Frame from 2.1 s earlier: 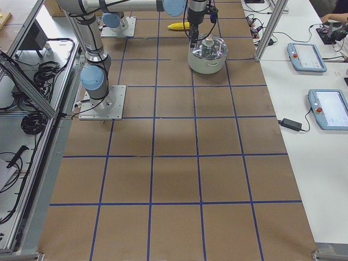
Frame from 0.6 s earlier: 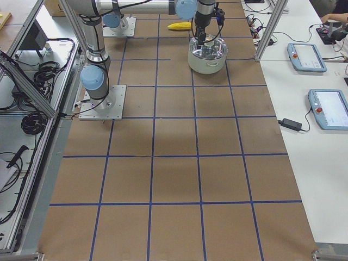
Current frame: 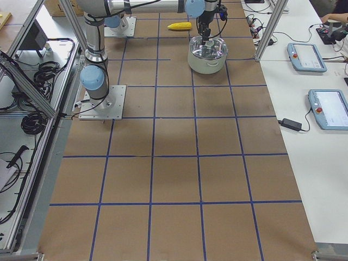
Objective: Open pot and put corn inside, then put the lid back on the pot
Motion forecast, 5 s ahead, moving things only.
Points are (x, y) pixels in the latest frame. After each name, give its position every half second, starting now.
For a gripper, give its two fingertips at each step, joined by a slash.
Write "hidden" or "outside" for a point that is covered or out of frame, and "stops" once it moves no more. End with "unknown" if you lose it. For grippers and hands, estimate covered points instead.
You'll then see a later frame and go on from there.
glass pot lid: (208, 47) (208, 47) (208, 47) (208, 47) (208, 47) (208, 47) (208, 47) (208, 47) (208, 45) (209, 41) (209, 38)
left gripper: (205, 44)/(203, 40) (206, 44)/(204, 40) (206, 44)/(205, 40) (207, 45)/(205, 40) (208, 44)/(207, 40) (210, 44)/(208, 40) (210, 44)/(209, 40) (210, 44)/(209, 41) (210, 42)/(210, 38) (211, 38)/(210, 34) (211, 34)/(211, 30)

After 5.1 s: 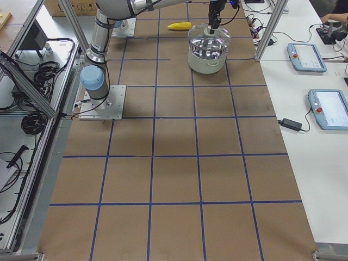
glass pot lid: (209, 37) (205, 37) (200, 38) (194, 43) (188, 47) (182, 50) (181, 46) (182, 44) (183, 44) (184, 47) (186, 49)
yellow corn cob: (180, 26) (180, 26) (180, 26) (180, 26) (180, 26) (180, 25) (182, 21) (185, 13) (188, 12) (193, 20) (198, 28)
left gripper: (212, 33)/(211, 29) (207, 33)/(206, 29) (203, 34)/(200, 31) (196, 39)/(194, 35) (190, 44)/(188, 40) (184, 47)/(183, 43) (182, 42)/(182, 37) (183, 40)/(182, 36) (184, 40)/(183, 36) (186, 43)/(185, 39) (187, 46)/(186, 41)
right gripper: outside outside (188, 15)/(188, 11) (186, 20)/(186, 16) (184, 25)/(184, 21) (183, 28)/(183, 24) (184, 23)/(184, 20) (187, 15)/(187, 12) (190, 14)/(190, 11) (196, 22)/(196, 18) (201, 29)/(201, 26)

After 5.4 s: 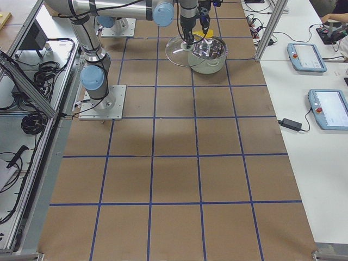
glass pot lid: (188, 51) (187, 49) (187, 48) (188, 47) (192, 47) (200, 44) (205, 44) stops
yellow corn cob: (202, 34) (203, 40) (205, 46) (206, 52) stops
left gripper: (189, 48)/(188, 44) (189, 47)/(188, 42) (189, 45)/(188, 41) (189, 44)/(188, 40) (194, 44)/(192, 40) (201, 41)/(199, 37) (207, 41)/(204, 37) stops
right gripper: (206, 35)/(205, 32) (206, 30)/(205, 27) (207, 25)/(206, 22) (208, 21)/(206, 17) outside outside outside outside outside outside outside

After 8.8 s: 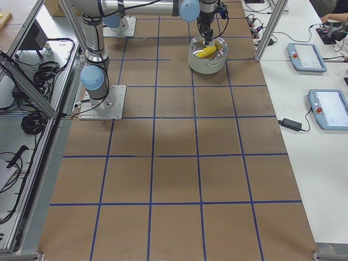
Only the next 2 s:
left gripper: (208, 45)/(206, 40) (201, 47)/(200, 42) (195, 49)/(194, 44) stops

